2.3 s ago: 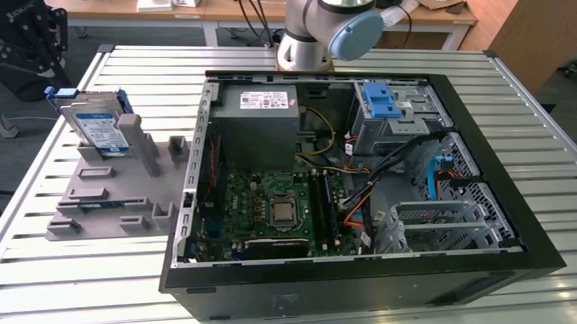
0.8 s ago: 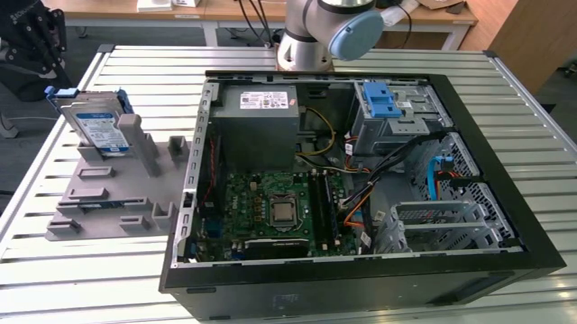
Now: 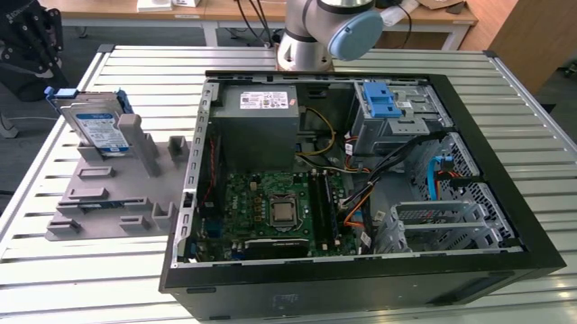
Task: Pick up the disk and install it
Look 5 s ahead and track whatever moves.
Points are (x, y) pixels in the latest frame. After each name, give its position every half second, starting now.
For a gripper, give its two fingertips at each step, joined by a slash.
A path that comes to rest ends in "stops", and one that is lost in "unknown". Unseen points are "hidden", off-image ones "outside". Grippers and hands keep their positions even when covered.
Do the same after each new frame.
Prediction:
gripper: (61, 88)/(61, 88) (57, 87)/(57, 88) (61, 84)/(54, 92) (63, 81)/(53, 94) (63, 81)/(53, 94) (63, 81)/(52, 95) (64, 78)/(50, 96) (64, 78)/(50, 96) (65, 79)/(51, 98) (67, 82)/(54, 100) (68, 84)/(56, 102)

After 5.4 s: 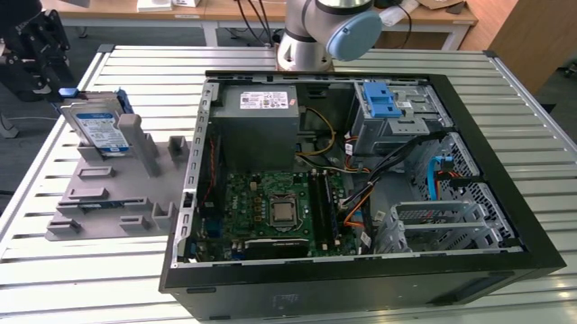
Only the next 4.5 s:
gripper: (69, 84)/(57, 103) (69, 85)/(57, 104) (70, 86)/(58, 104) (70, 86)/(58, 105) (70, 87)/(58, 105) (71, 88)/(59, 106) (72, 90)/(61, 108) (74, 93)/(63, 111) (75, 95)/(64, 114) (75, 98)/(66, 114)

